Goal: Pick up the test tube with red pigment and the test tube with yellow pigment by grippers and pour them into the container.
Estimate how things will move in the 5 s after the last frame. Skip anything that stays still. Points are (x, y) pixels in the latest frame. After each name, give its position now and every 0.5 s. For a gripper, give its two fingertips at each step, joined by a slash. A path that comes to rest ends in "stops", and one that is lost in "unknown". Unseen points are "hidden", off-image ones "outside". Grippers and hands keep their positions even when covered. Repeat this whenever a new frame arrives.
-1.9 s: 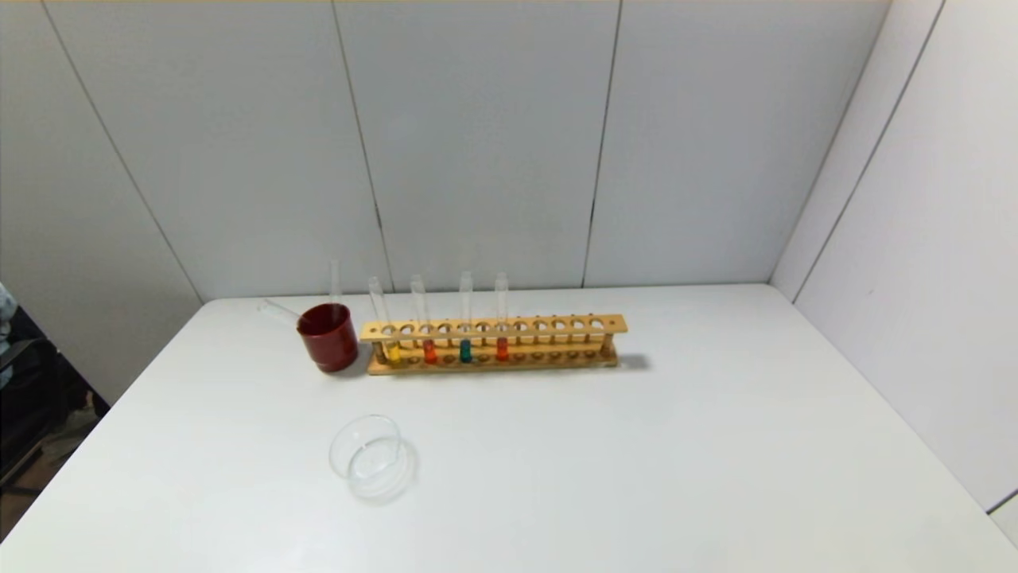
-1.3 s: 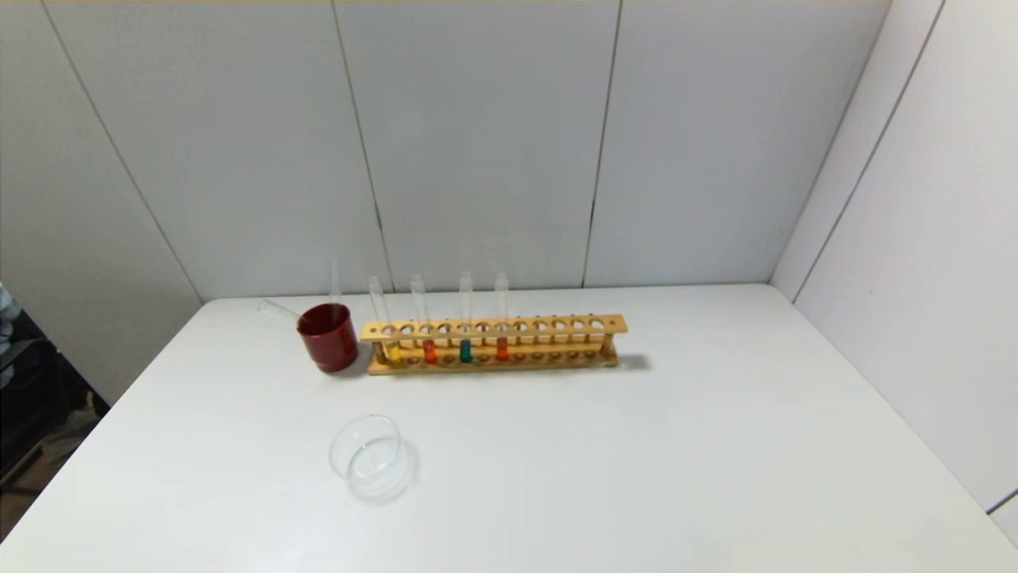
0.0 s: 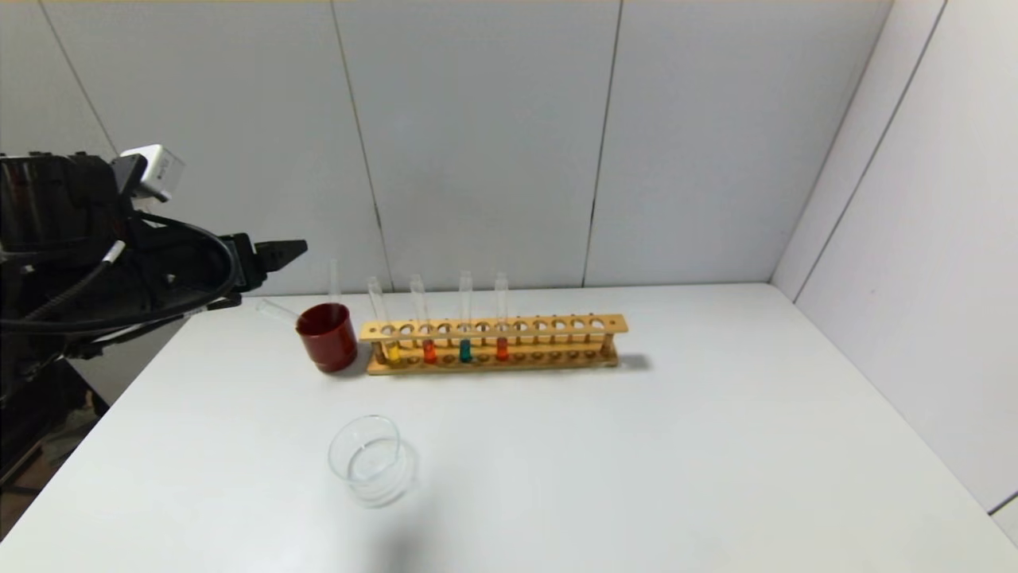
test tube with yellow pigment: (385, 320) (385, 320) (385, 320) (385, 320) (385, 320) (384, 320) (383, 319) (378, 307) (358, 253) (297, 259) (255, 277)
robot's left gripper: (220, 248)/(295, 237) (293, 271)/(357, 267) (329, 287)/(389, 286) (346, 295)/(403, 294) (347, 297)/(404, 298) (355, 302)/(402, 304) (379, 305)/(388, 306) (376, 293)/(384, 294) (356, 243)/(367, 244) (292, 211)/(304, 213) (260, 268)/(272, 274)

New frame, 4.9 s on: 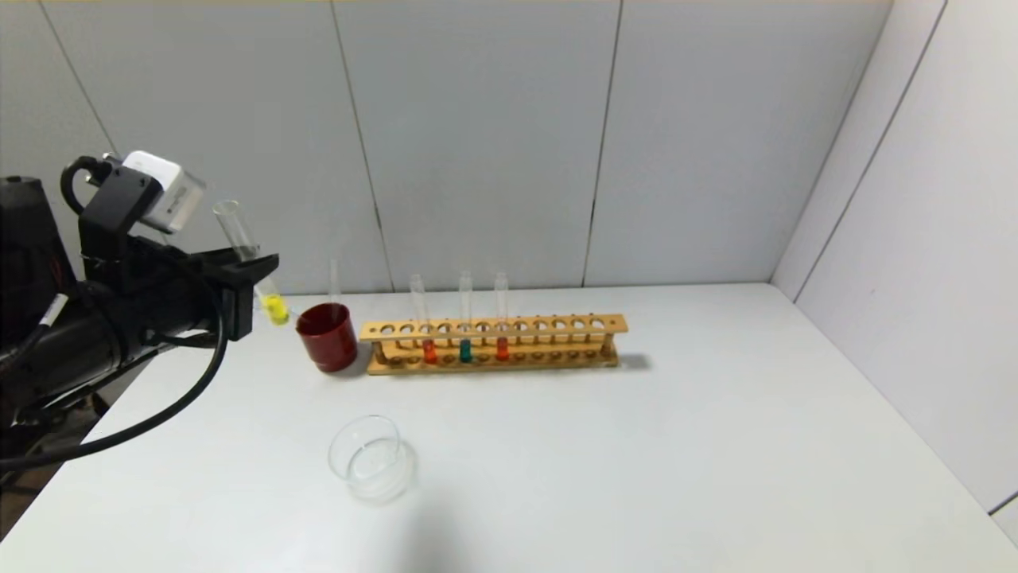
test tube with yellow pigment: (253, 263) (260, 316) (269, 348) (278, 369) (288, 382) (300, 376) (311, 376) (317, 376) (320, 377) (324, 377) (334, 373)
robot's left gripper: (256, 244)/(269, 249) (266, 310)/(276, 319) (280, 347)/(284, 360) (285, 363)/(286, 377) (301, 374)/(299, 386) (309, 363)/(306, 374) (321, 369)/(317, 379) (327, 371)/(322, 380) (331, 372)/(326, 382) (334, 372)/(329, 381) (342, 367)/(336, 375)

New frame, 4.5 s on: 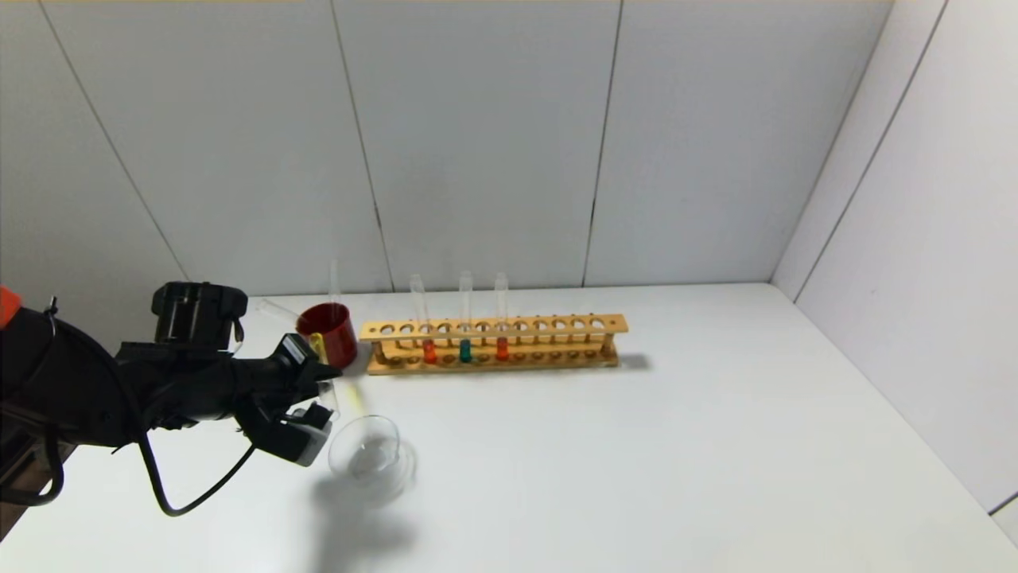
test tube with yellow pigment: (324, 377) (335, 373) (344, 374) (344, 376) (345, 376) (346, 374) (354, 370) (356, 367) (356, 365) stops
robot's left gripper: (335, 372)/(329, 381) (343, 367)/(337, 375) (355, 369)/(348, 376) (355, 374)/(348, 381) (355, 373)/(348, 380) (357, 374)/(349, 380) (363, 371)/(356, 377) (370, 368)/(363, 373) (369, 367)/(362, 371) stops

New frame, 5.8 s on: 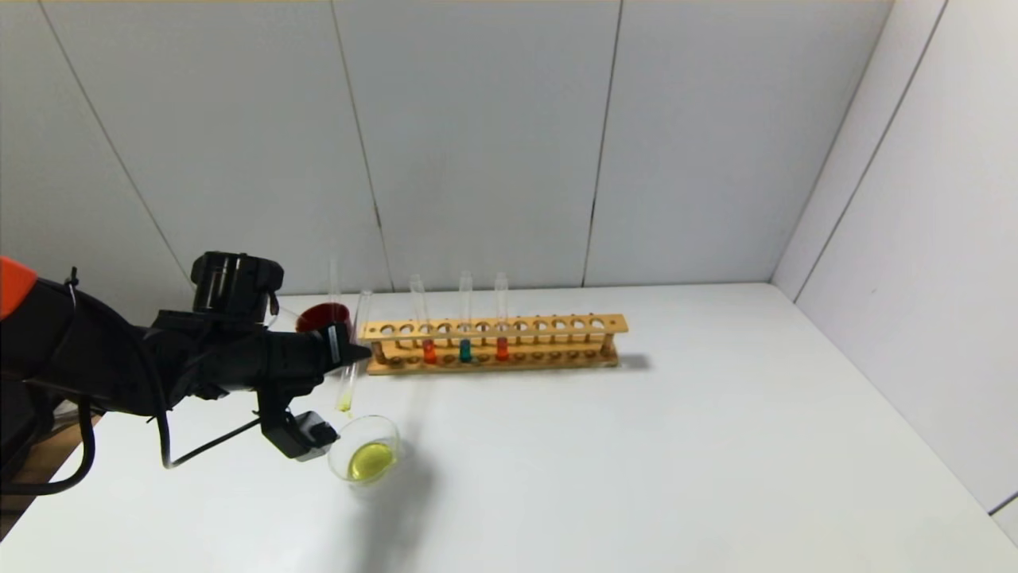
test tube with yellow pigment: (355, 352) (354, 347) (352, 340) (351, 332) (352, 325) (356, 320) (351, 318) (335, 313) (309, 290) (274, 250) (278, 245)
robot's left gripper: (365, 352)/(357, 355) (366, 347)/(357, 350) (363, 342)/(354, 345) (362, 335)/(353, 338) (365, 325)/(356, 327) (367, 320)/(358, 323) (361, 321)/(352, 324) (352, 312)/(344, 318) (287, 264)/(286, 276) (261, 251)/(271, 261) (280, 224)/(292, 227)

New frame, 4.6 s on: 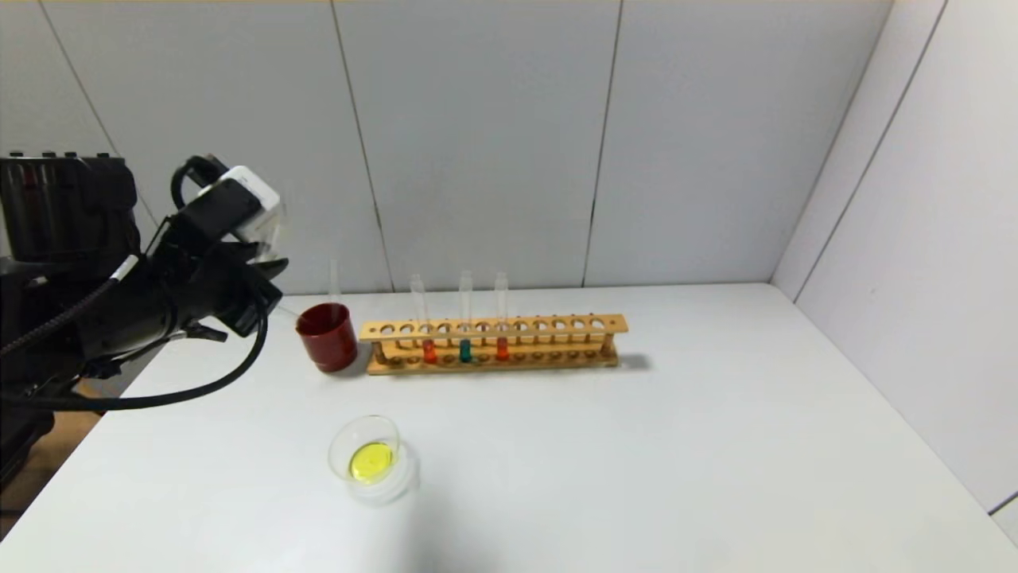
test tube with yellow pigment: (267, 242) (281, 246) (295, 249) (303, 255) (299, 264) (295, 273) (295, 279) (301, 280) (309, 287) (312, 295) (312, 300)
robot's left gripper: (268, 241)/(280, 250) (283, 228)/(295, 231) (294, 227)/(305, 228) (296, 248)/(307, 248) (293, 250)/(303, 250) (287, 255)/(297, 254) (290, 257)/(300, 256) (298, 261)/(307, 259) (304, 264)/(315, 262) (284, 264)/(333, 257) (268, 237)/(333, 228)

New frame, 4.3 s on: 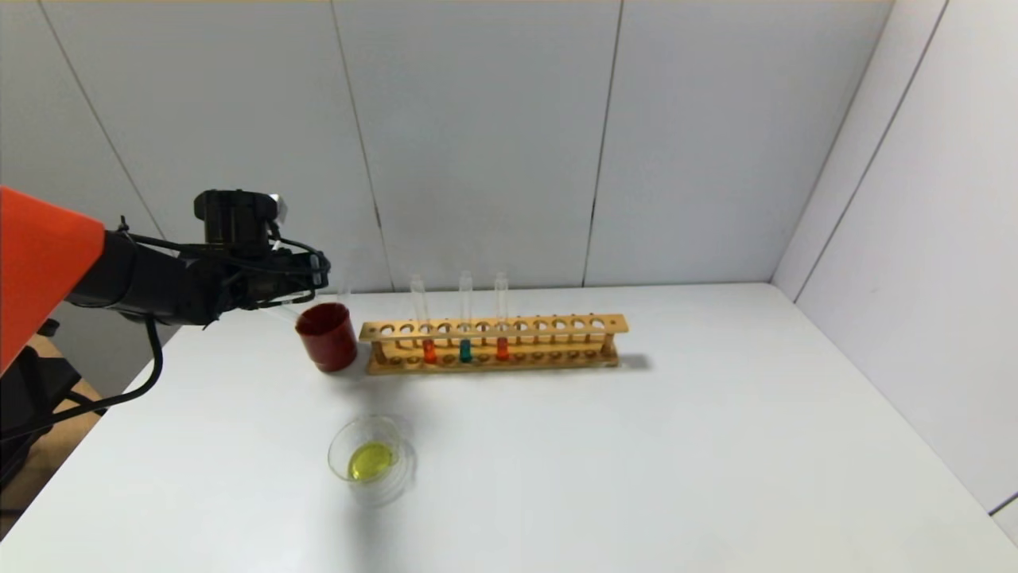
robot's left gripper: (296, 266)/(324, 262) (274, 252)/(336, 242) (263, 237)/(335, 229) (273, 298)/(355, 295) (306, 326)/(387, 321) (352, 317)/(425, 314) (377, 311)/(442, 309) (385, 302)/(446, 301) (392, 304)/(448, 304) (417, 307)/(434, 307) (422, 308)/(431, 309)

